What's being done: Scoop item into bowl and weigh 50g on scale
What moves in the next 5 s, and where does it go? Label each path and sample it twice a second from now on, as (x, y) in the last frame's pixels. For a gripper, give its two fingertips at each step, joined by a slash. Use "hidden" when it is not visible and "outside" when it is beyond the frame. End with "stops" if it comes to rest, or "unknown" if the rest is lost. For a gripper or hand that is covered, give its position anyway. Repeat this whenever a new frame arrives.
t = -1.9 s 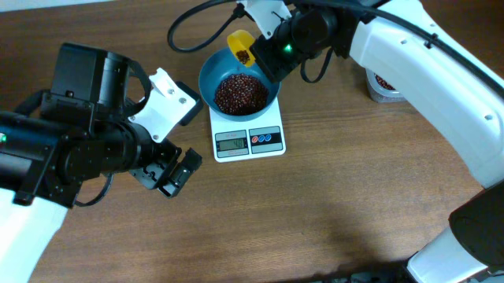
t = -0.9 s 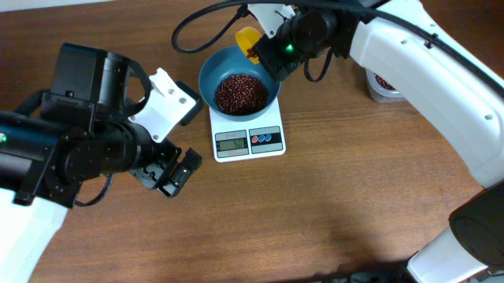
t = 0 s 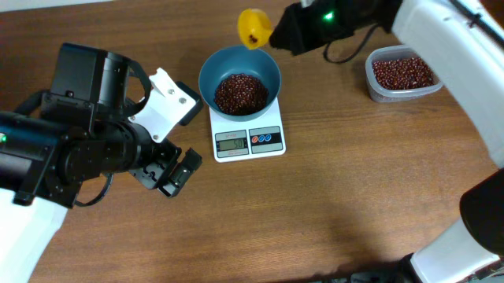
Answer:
yellow measuring scoop: (262, 29) (341, 14) (403, 22) (427, 45) (429, 53) hidden (249, 42) (242, 61) (238, 73) (236, 83) (236, 91)
robot's right gripper: (273, 40)/(273, 40) (347, 1)/(347, 2) (416, 40)/(416, 40) (441, 55)/(441, 55) (440, 51)/(440, 51) (322, 2)/(322, 2) (258, 54)/(258, 54) (253, 74)/(253, 74) (253, 79)/(254, 78) (249, 86)/(249, 86) (247, 98)/(248, 98)

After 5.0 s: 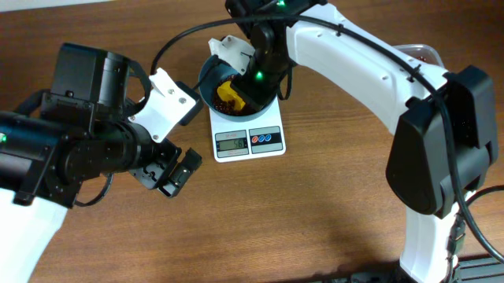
yellow measuring scoop: (235, 93) (253, 64) (272, 6) (398, 27) (445, 30) hidden hidden (373, 129) (383, 147) (395, 158) (398, 160)
robot's right gripper: (247, 99)/(247, 98) (265, 65)/(265, 65) (290, 10)/(290, 10) (424, 31)/(425, 31) (449, 29)/(449, 29) outside (468, 89)/(469, 89) (371, 140)/(371, 140) (376, 162)/(376, 162) (380, 153)/(399, 180) (451, 98)/(487, 132)

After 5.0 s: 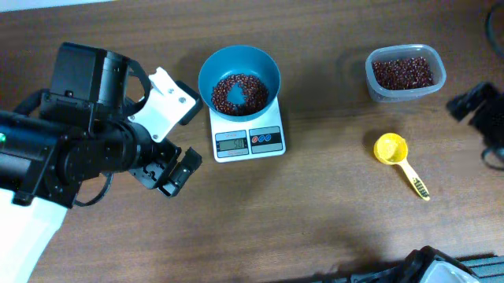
robot's right gripper: (451, 98)/(487, 132) outside/(434, 3) (379, 103)/(415, 78) (369, 140)/(409, 88) (407, 103)/(469, 82) (383, 147)/(442, 120) (385, 160)/(442, 142) (375, 153)/(430, 138) (363, 136)/(415, 122) (359, 135)/(410, 122) (360, 134)/(411, 122)

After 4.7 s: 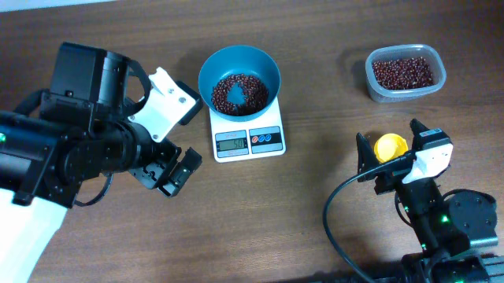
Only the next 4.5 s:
robot's left gripper: (156, 128)/(199, 163) (156, 128)/(199, 163) (152, 152)/(194, 187) (108, 143)/(164, 170) (89, 160)/(150, 168) (83, 157)/(145, 163) (96, 155)/(154, 161) (110, 156)/(166, 165) stops

